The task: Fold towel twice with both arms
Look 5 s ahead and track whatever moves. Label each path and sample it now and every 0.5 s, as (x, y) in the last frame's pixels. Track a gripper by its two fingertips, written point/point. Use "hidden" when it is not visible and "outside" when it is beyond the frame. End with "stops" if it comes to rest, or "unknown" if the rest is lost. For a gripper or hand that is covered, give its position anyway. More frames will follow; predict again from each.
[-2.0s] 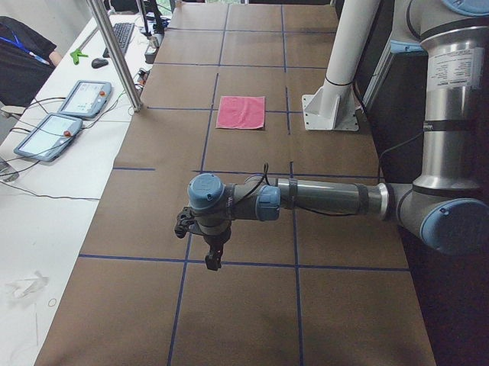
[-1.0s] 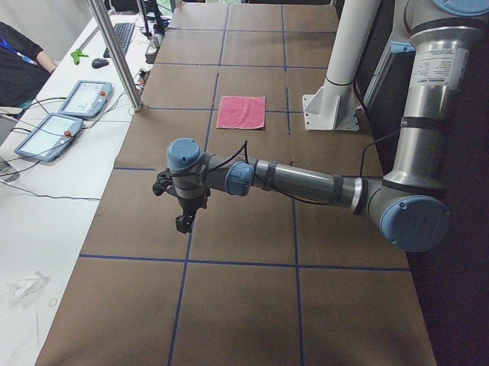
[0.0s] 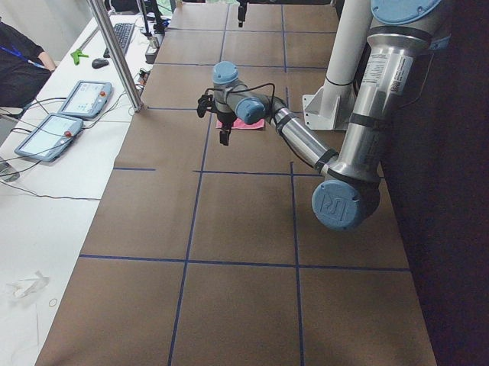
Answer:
robot's left gripper: (224, 147)/(229, 130) (252, 128)/(252, 113) (269, 127)/(268, 113) (267, 130)/(264, 117) (265, 130)/(263, 123) (264, 127)/(264, 127) (264, 126)/(264, 126) (264, 125)/(264, 125) stops
robot's right gripper: (241, 29)/(244, 24) (250, 52)/(253, 46) (258, 73)/(261, 66) (259, 79)/(262, 72) (260, 80)/(262, 72) (260, 80)/(263, 73) (261, 90)/(268, 82) (261, 99)/(268, 94) (261, 101)/(267, 97) (263, 101)/(265, 100) (264, 96)/(264, 96)

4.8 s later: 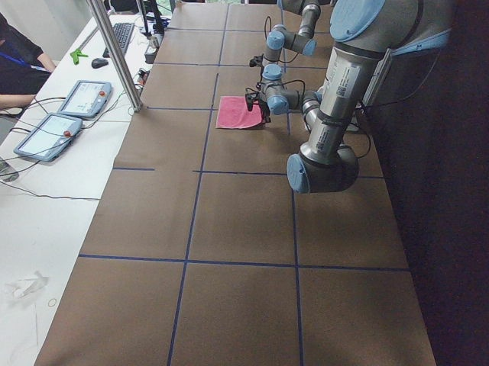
robot's left gripper: (263, 124)/(263, 124) (265, 113)/(265, 113) (263, 106)/(263, 106) (252, 113)/(252, 113) (242, 116)/(242, 116) (233, 120)/(232, 116) (223, 123)/(220, 110) (239, 120)/(237, 106) (251, 125)/(250, 111) (251, 125)/(249, 113) (249, 127)/(246, 118)
robot's right gripper: (264, 99)/(264, 99) (266, 88)/(266, 87) (266, 85)/(266, 85) (258, 89)/(258, 89) (246, 92)/(246, 92) (237, 91)/(239, 90) (222, 87)/(230, 80) (220, 71)/(226, 63) (222, 52)/(225, 44) (223, 46)/(224, 39) (223, 46)/(224, 39)

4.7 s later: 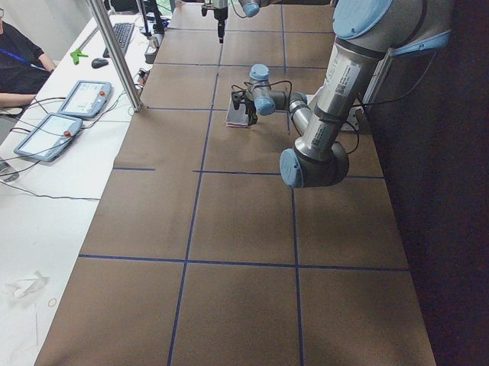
pink and grey towel: (239, 112) (239, 112) (239, 112) (239, 110) (239, 106) (238, 101) (239, 99) stops
robot's left gripper: (250, 125)/(248, 115) (248, 129)/(246, 119) (247, 129)/(245, 122) (245, 123)/(245, 123) (241, 106)/(241, 106) (239, 92)/(239, 92) (245, 87)/(245, 87) (248, 86)/(247, 83) (236, 92)/(235, 82) (210, 122)/(216, 110) (191, 162)/(203, 147)
robot's right gripper: (223, 46)/(224, 39) (223, 46)/(224, 39) (223, 46)/(224, 38) (223, 45)/(224, 38) (225, 45)/(226, 38) (226, 46)/(228, 38) (227, 46)/(228, 38) (227, 46)/(228, 38) (226, 43)/(227, 36) (227, 26)/(226, 19) (242, 9)/(239, 2)

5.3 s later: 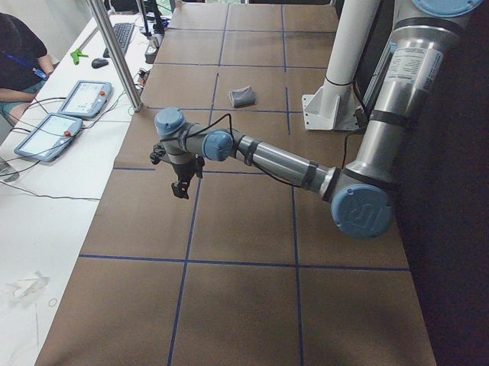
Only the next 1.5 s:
robot's left gripper: (188, 200)/(200, 181) (212, 252)/(222, 227) (224, 262)/(232, 237) (224, 261)/(232, 235)

